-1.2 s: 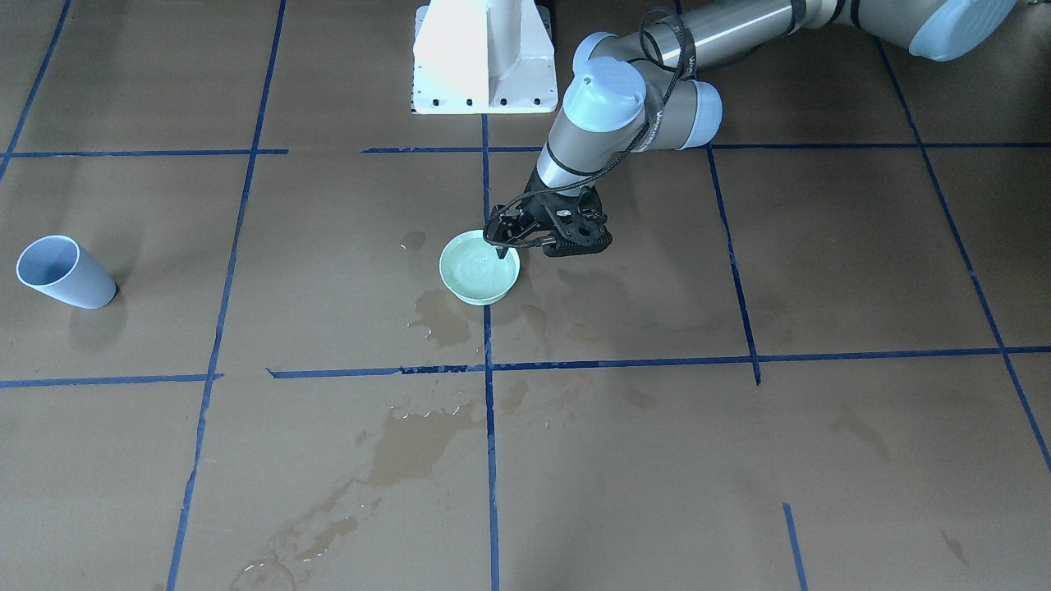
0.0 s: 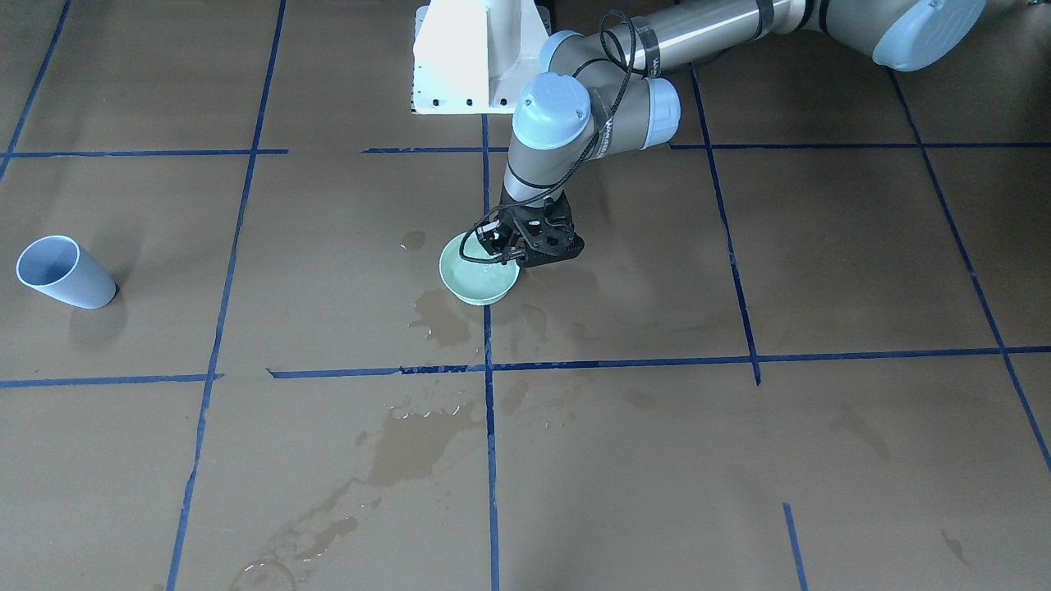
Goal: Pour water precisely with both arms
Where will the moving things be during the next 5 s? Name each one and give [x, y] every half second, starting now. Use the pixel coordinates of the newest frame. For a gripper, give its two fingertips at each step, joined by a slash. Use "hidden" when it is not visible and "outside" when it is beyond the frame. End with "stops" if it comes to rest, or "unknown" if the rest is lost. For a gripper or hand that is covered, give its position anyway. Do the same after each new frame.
pale green bowl: [479, 268] [481, 268] [492, 260] [509, 248] [548, 244] [588, 240] [628, 237] [692, 236] [759, 235] [825, 235] [839, 239]
robot's left gripper: [524, 256]/[502, 260] [519, 258]/[505, 261] [514, 259]/[512, 259] [540, 245]/[538, 246] [569, 236]/[568, 236] [617, 236]/[615, 236] [670, 236]/[668, 236] [734, 230]/[733, 230] [823, 228]/[822, 228] [865, 240]/[864, 240] [878, 246]/[876, 246]

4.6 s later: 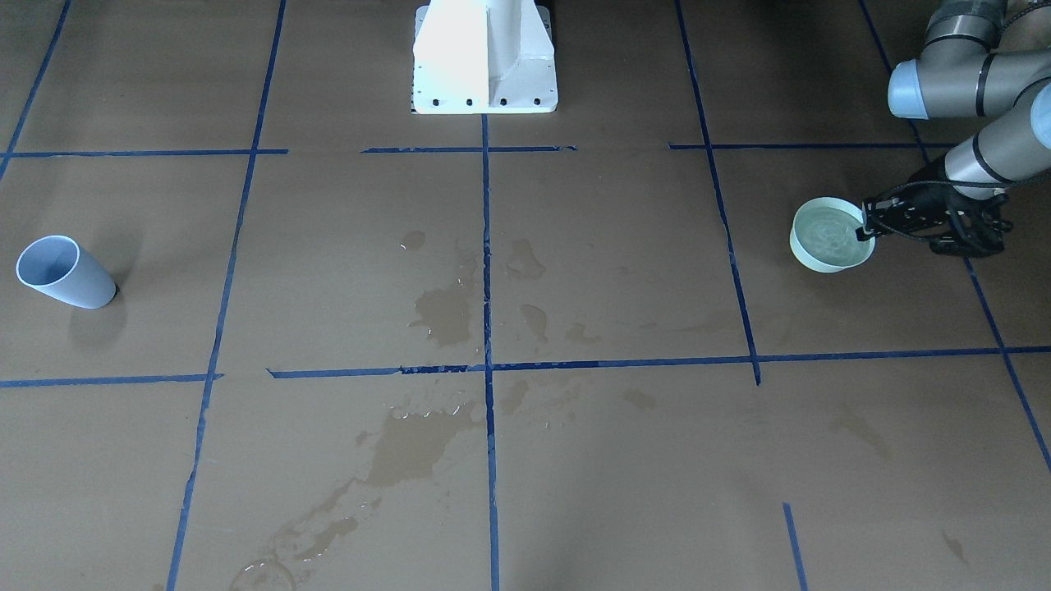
pale green bowl: [833, 235] [840, 240] [848, 245] stops
robot's left gripper: [868, 241]/[866, 241] [878, 246]/[877, 246] [881, 249]/[878, 248] [902, 249]/[867, 245] [968, 250]/[920, 242] outside/[1020, 226] outside outside outside outside outside

